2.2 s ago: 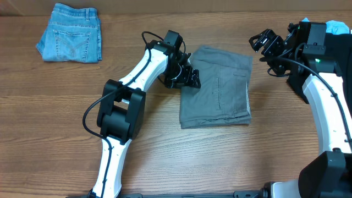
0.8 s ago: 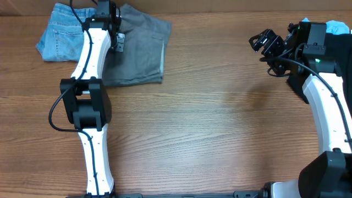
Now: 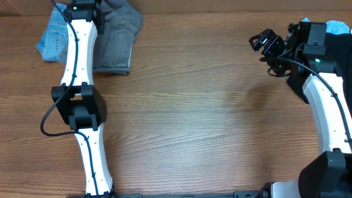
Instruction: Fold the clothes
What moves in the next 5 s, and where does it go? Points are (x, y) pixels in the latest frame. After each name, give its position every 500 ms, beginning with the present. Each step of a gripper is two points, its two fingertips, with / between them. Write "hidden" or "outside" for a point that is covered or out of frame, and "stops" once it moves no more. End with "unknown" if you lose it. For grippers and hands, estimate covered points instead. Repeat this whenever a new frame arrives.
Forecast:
folded gray shorts: (101, 36) (82, 35) (75, 34) stops
robot's left gripper: (84, 25)/(84, 25) (62, 26)/(62, 26) (54, 24)/(55, 24) (40, 22)/(43, 21) (33, 33)/(58, 25) (56, 15)/(56, 15) (60, 40)/(61, 40) (64, 16)/(68, 15) (85, 31)/(90, 30) (70, 24)/(95, 19) (62, 29)/(96, 20)

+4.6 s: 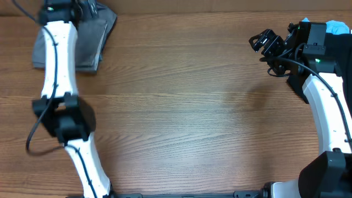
robot's left gripper: (63, 15)/(91, 9) (61, 35)/(96, 26) (42, 123)/(90, 121) (47, 142)/(94, 142) (78, 118)/(111, 116) (84, 116)/(108, 108) (81, 118)/(105, 109) (90, 119)/(117, 115) stops
robot's right gripper: (250, 41)/(266, 58) (250, 41)/(266, 58) (250, 41)/(266, 58) (250, 41)/(266, 58) (250, 41)/(266, 58) (250, 41)/(266, 58) (250, 41)/(266, 58) (250, 41)/(266, 58) (250, 41)/(266, 58) (250, 41)/(266, 58) (267, 60)/(287, 78)

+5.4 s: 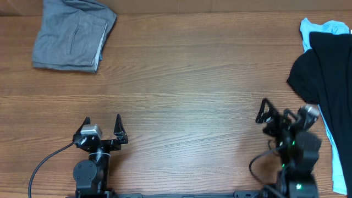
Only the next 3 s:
robot's right gripper: (263, 101)/(284, 111) (255, 109)/(279, 112) (253, 111)/(278, 110) (250, 113)/(277, 110) stops

